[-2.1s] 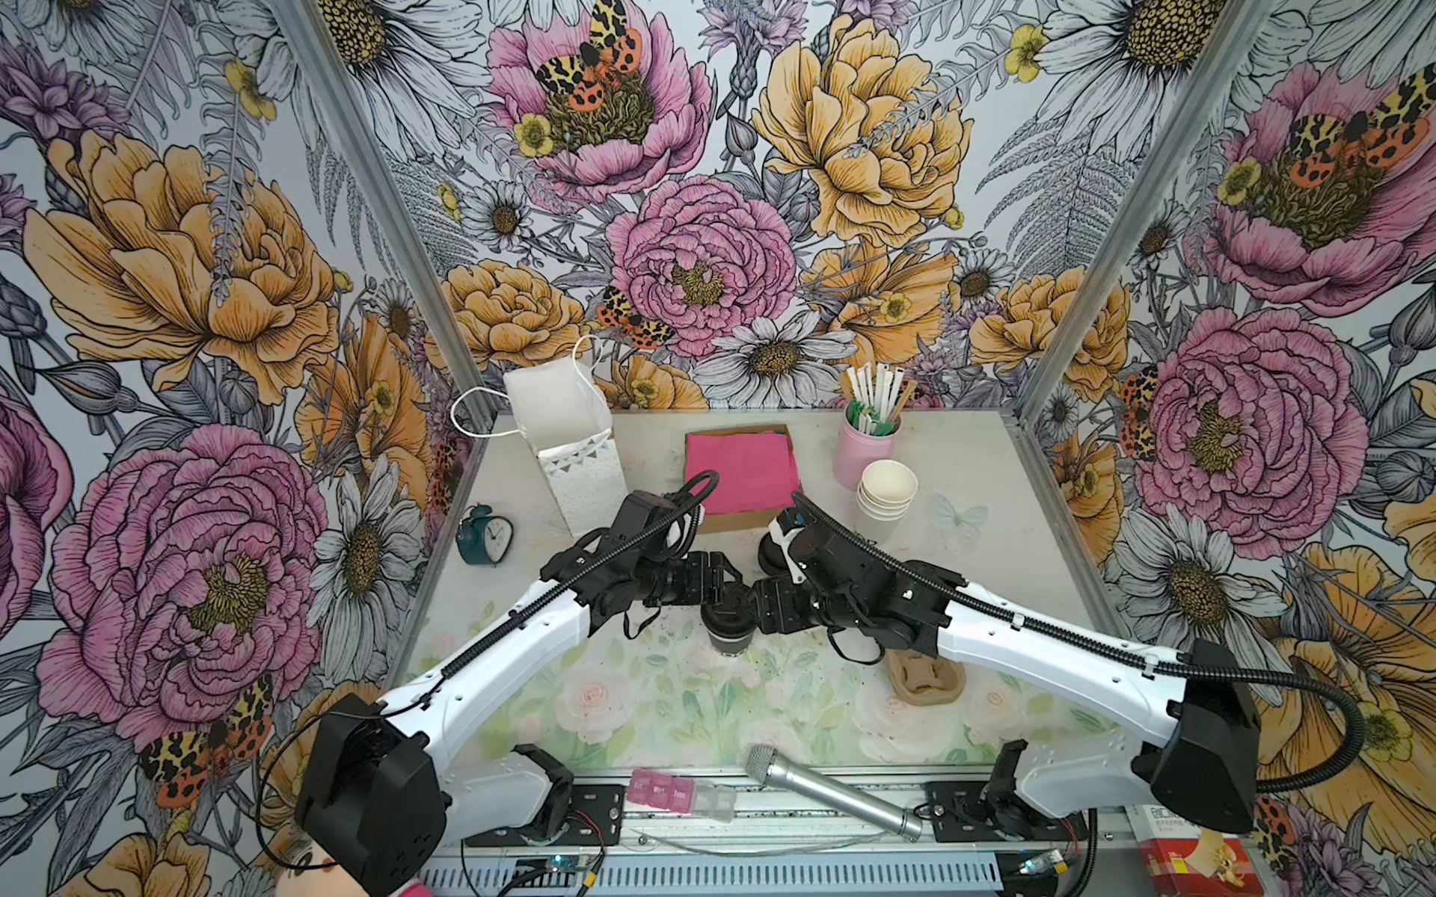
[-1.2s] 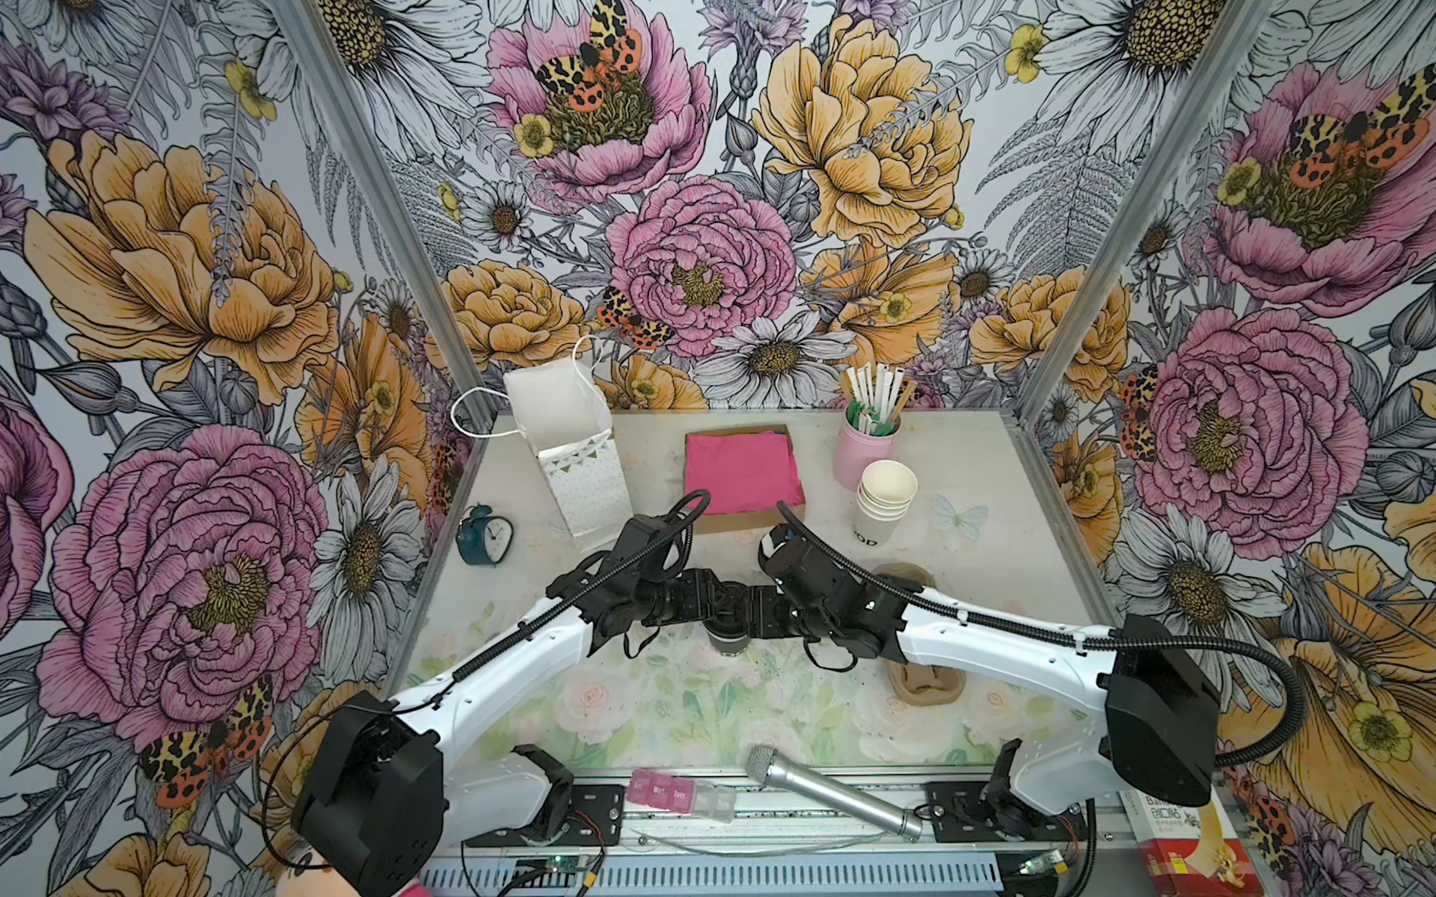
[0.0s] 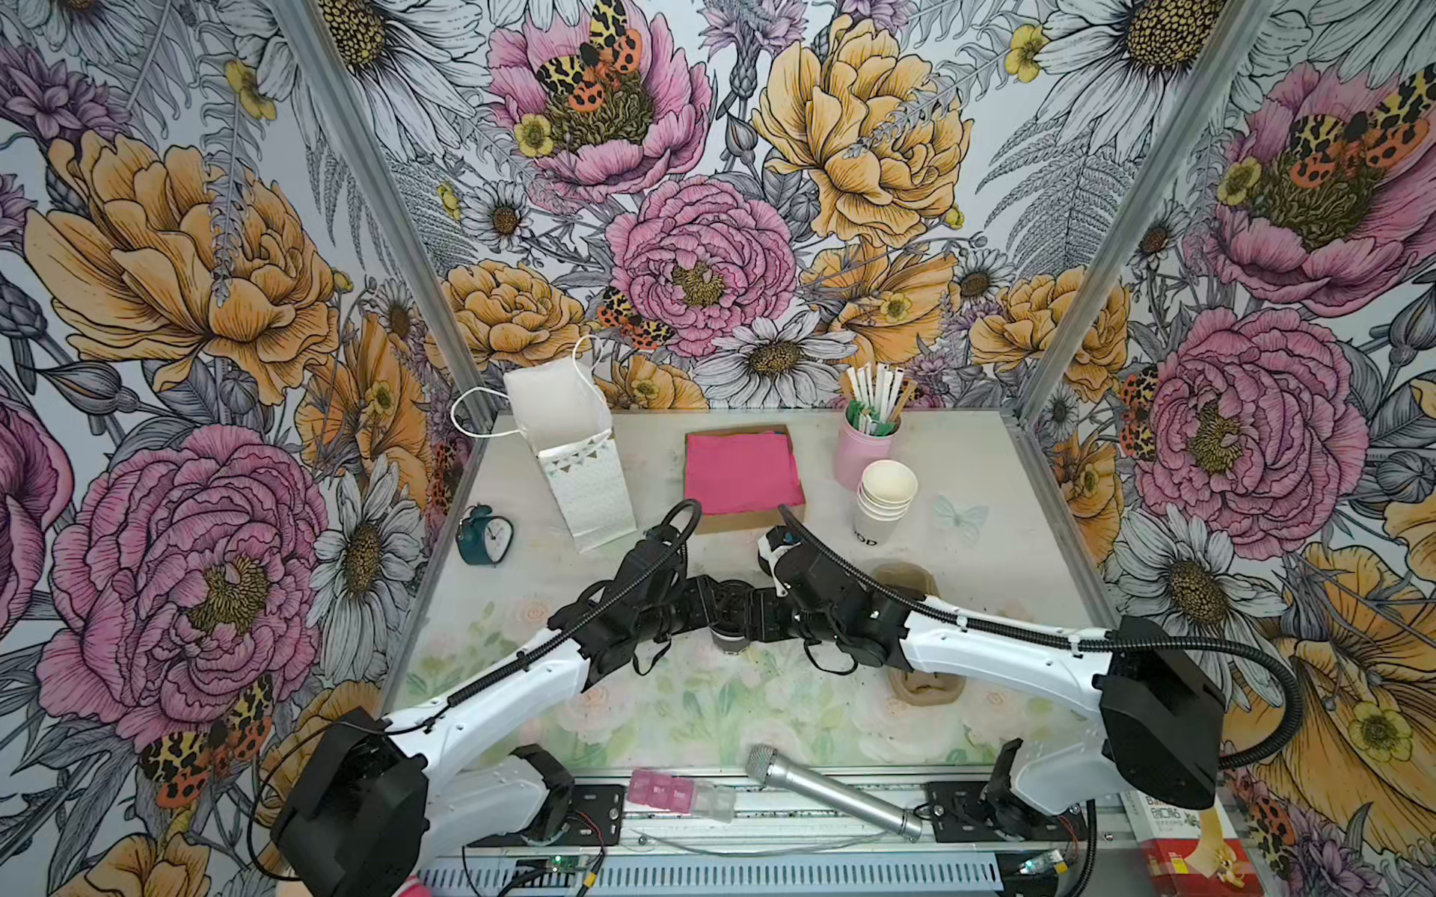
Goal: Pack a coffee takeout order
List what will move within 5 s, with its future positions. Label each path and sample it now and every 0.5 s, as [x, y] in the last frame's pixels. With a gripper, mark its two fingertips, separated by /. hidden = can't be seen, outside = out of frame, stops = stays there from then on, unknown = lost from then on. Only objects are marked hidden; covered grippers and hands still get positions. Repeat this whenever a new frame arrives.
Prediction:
right gripper: [731, 594]/[734, 632] [729, 603]/[745, 641] [740, 615]/[757, 649] [742, 620]/[753, 652] [740, 623]/[749, 657] [738, 626]/[747, 659] [738, 628]/[747, 662] [743, 628]/[749, 662] [756, 619]/[765, 651] stops

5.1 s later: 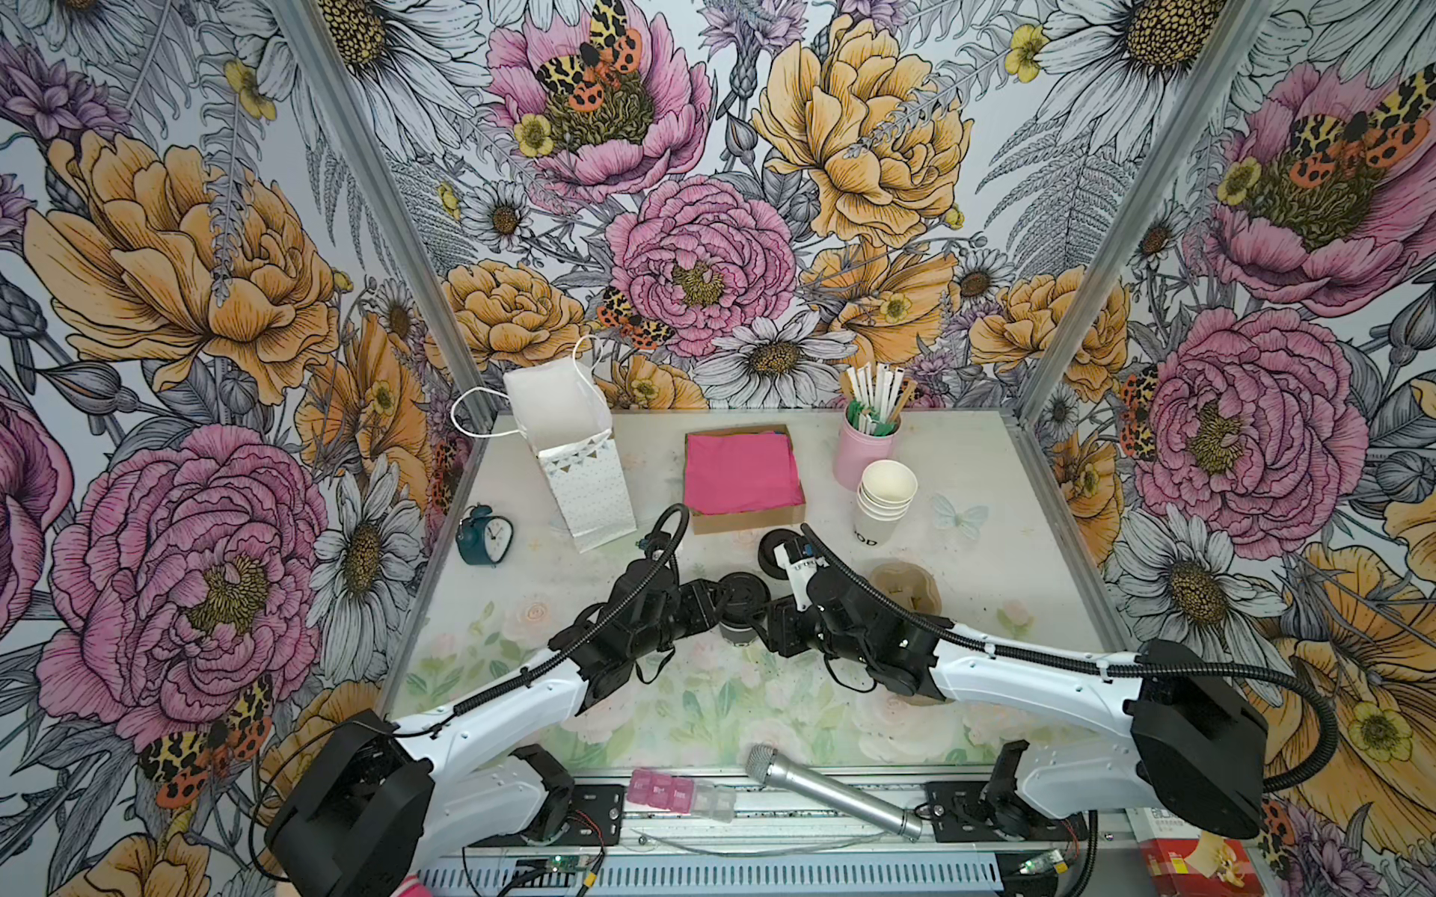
coffee cup with black lid: [740, 605] [747, 601] [758, 610] [763, 614] [757, 621] [754, 623] [750, 628] [755, 628] stops
left gripper: [727, 581]/[736, 621] [729, 576]/[743, 617] [745, 583]/[752, 626] [749, 585]/[756, 628] [726, 612]/[721, 632] [722, 620]/[721, 637] [723, 623]/[732, 641] [728, 619]/[739, 639] stops
right gripper: [756, 614]/[767, 646] [752, 614]/[765, 644] [785, 583]/[792, 621] [775, 579]/[777, 619] [770, 583]/[776, 619] [768, 587]/[774, 622] [765, 594]/[769, 630] stops

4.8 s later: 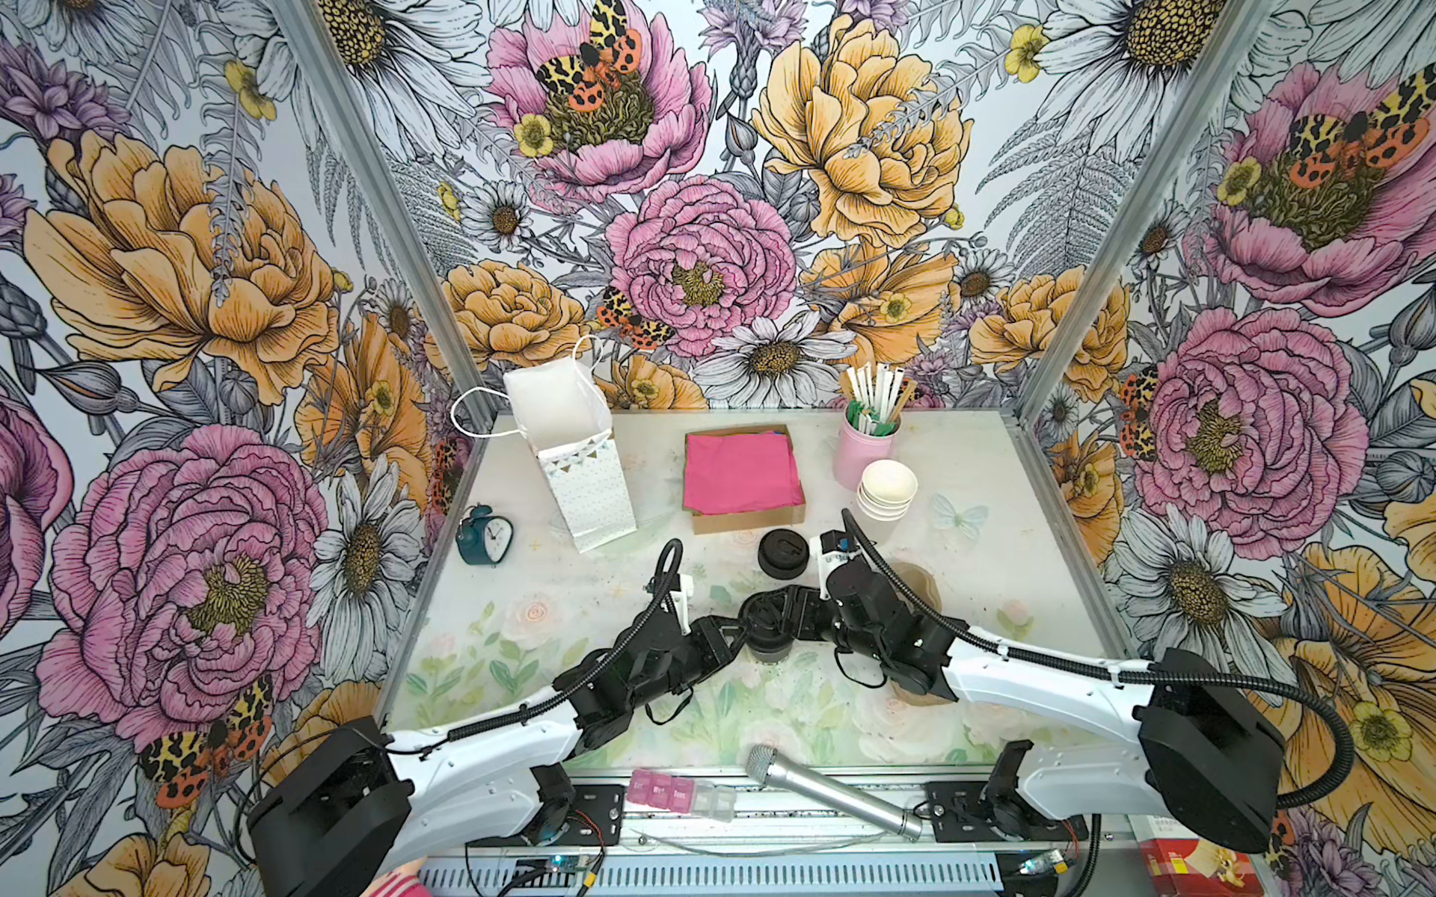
left gripper: [740, 617]/[749, 639] [727, 626]/[729, 641] [743, 617]/[747, 644] [749, 614]/[754, 646] [752, 614]/[759, 646] [759, 612]/[766, 641] [767, 609]/[775, 640] stops
right gripper: [765, 592]/[770, 632] [765, 601]/[772, 639] [783, 597]/[788, 637] [792, 594]/[797, 635] [793, 603]/[797, 641] [799, 598]/[801, 637] [803, 594]/[807, 633] [801, 595]/[806, 633] [791, 600]/[798, 637] [796, 607]/[801, 643] [800, 626]/[802, 658]

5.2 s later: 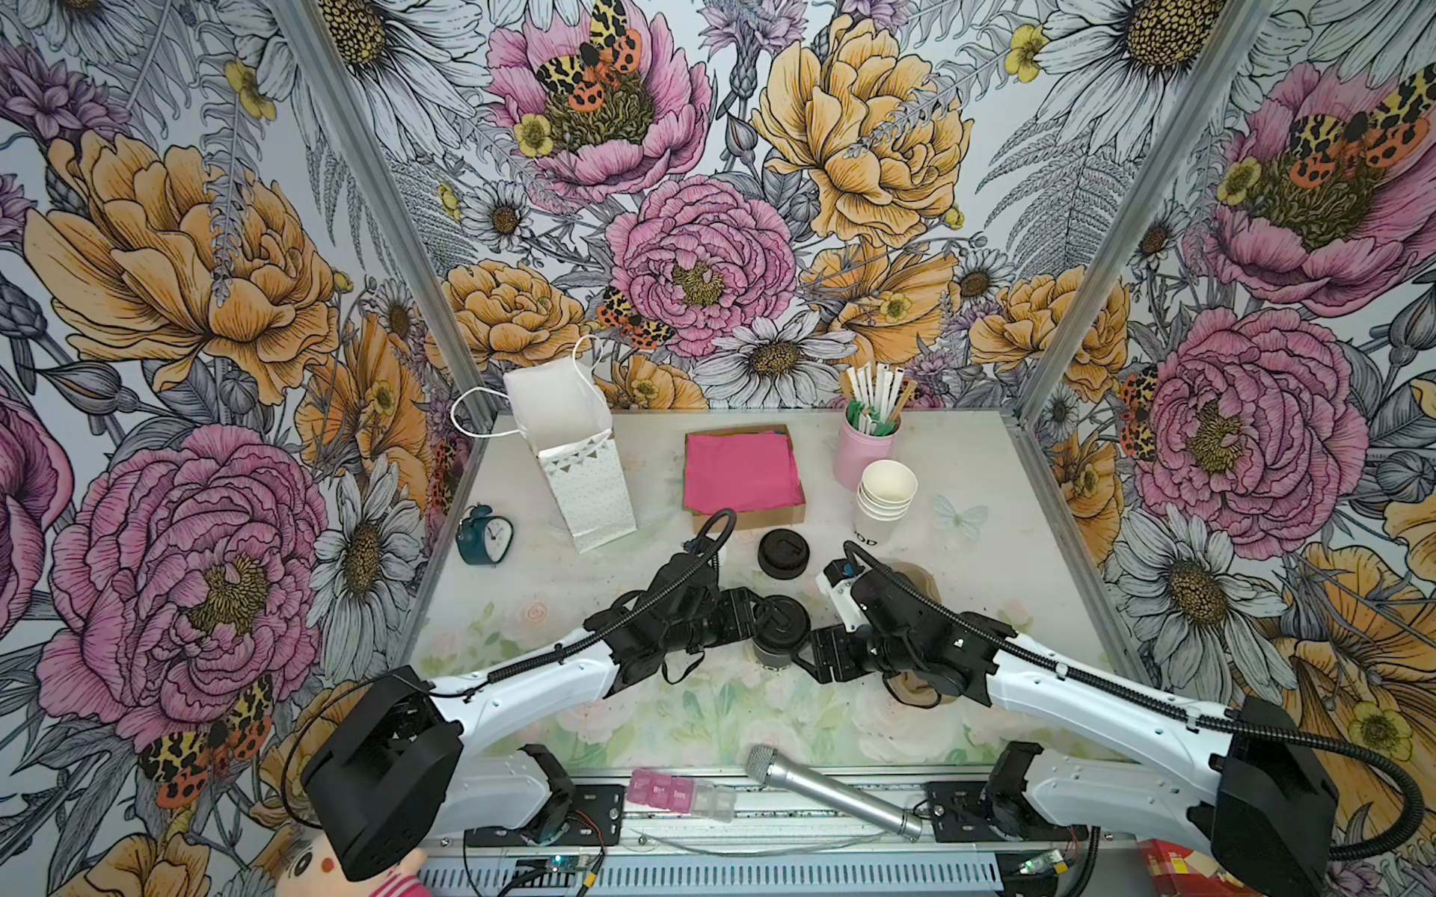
coffee cup with black lid: [779, 630] [788, 634] [795, 632] [797, 632] [797, 630] [772, 617] [742, 611] [741, 605] stops
left gripper: [765, 597]/[763, 635] [773, 603]/[774, 640] [779, 604]/[784, 642] [779, 607]/[785, 644] [776, 610]/[785, 644] [749, 608]/[754, 641] [728, 593]/[732, 631] [732, 579]/[734, 618] [734, 574]/[737, 614] stops
right gripper: [801, 637]/[801, 666] [807, 627]/[809, 660] [806, 615]/[808, 653] [808, 612]/[808, 650] [808, 612]/[808, 650] [788, 597]/[797, 632] [757, 587]/[771, 621] [757, 574]/[772, 608] [770, 565]/[780, 592] [774, 576]/[778, 603] [770, 585]/[775, 614]

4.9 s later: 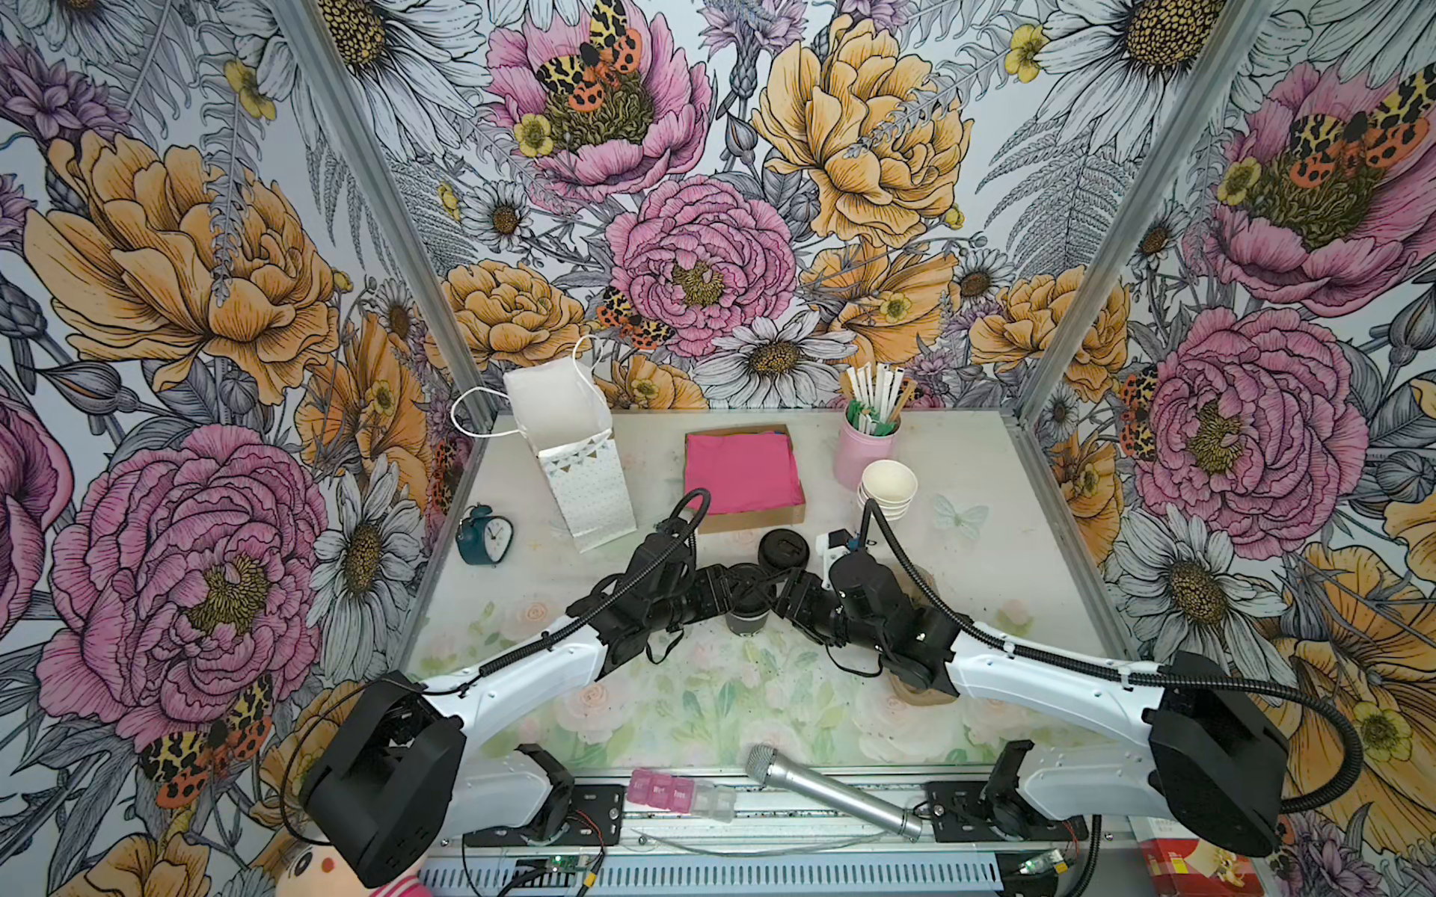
coffee cup with black lid: [747, 597] [747, 594] [746, 590] [744, 584] [743, 582] [743, 591] [741, 594] [731, 597] [715, 601] stops
left gripper: [740, 570]/[745, 610] [739, 568]/[745, 607] [737, 563]/[747, 602] [734, 559]/[746, 596] [732, 558]/[744, 595] [735, 561]/[740, 601] [732, 562]/[730, 598] [728, 566]/[725, 601] [712, 575]/[713, 614] stops
right gripper: [772, 583]/[776, 612] [765, 587]/[772, 616] [761, 586]/[768, 615] [757, 583]/[764, 612] [759, 575]/[766, 603] [767, 565]/[773, 590] [767, 563]/[774, 591] [753, 565]/[760, 593] [731, 568]/[740, 588] stops

